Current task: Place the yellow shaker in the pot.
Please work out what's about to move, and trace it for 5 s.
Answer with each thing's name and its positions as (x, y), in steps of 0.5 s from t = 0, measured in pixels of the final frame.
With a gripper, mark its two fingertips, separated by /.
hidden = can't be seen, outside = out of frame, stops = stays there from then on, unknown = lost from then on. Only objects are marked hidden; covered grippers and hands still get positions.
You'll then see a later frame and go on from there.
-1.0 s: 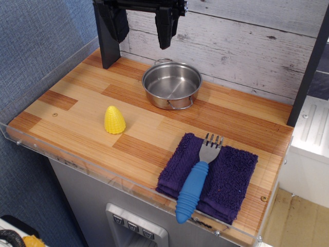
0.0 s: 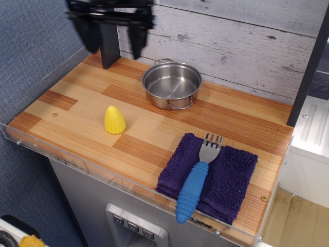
yellow corn-shaped shaker: (115, 121) (115, 121) (115, 121) (115, 121) (115, 121) (115, 121) (117, 121) (122, 100) (131, 65) (148, 70) (164, 81)
black robot gripper: (94, 52)/(137, 58) (76, 81)/(113, 86) (80, 113)/(114, 119) (90, 114)/(124, 122) (95, 108)/(128, 117) (99, 119)/(131, 128) (106, 122)/(126, 128) (111, 102)/(132, 106) (119, 67)/(142, 71) (136, 72)/(158, 75) (153, 83)/(174, 85)

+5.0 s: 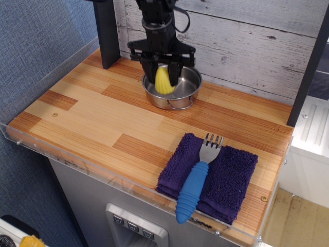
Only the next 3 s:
yellow corn-shaped shaker: (164, 81) (169, 91) (167, 94) stops
black robot gripper: (153, 83)/(174, 85) (152, 77)/(182, 81) (149, 57)/(186, 61) (132, 28)/(172, 30) (123, 29)/(162, 32) (120, 33)/(158, 36) (120, 33)/(158, 36)

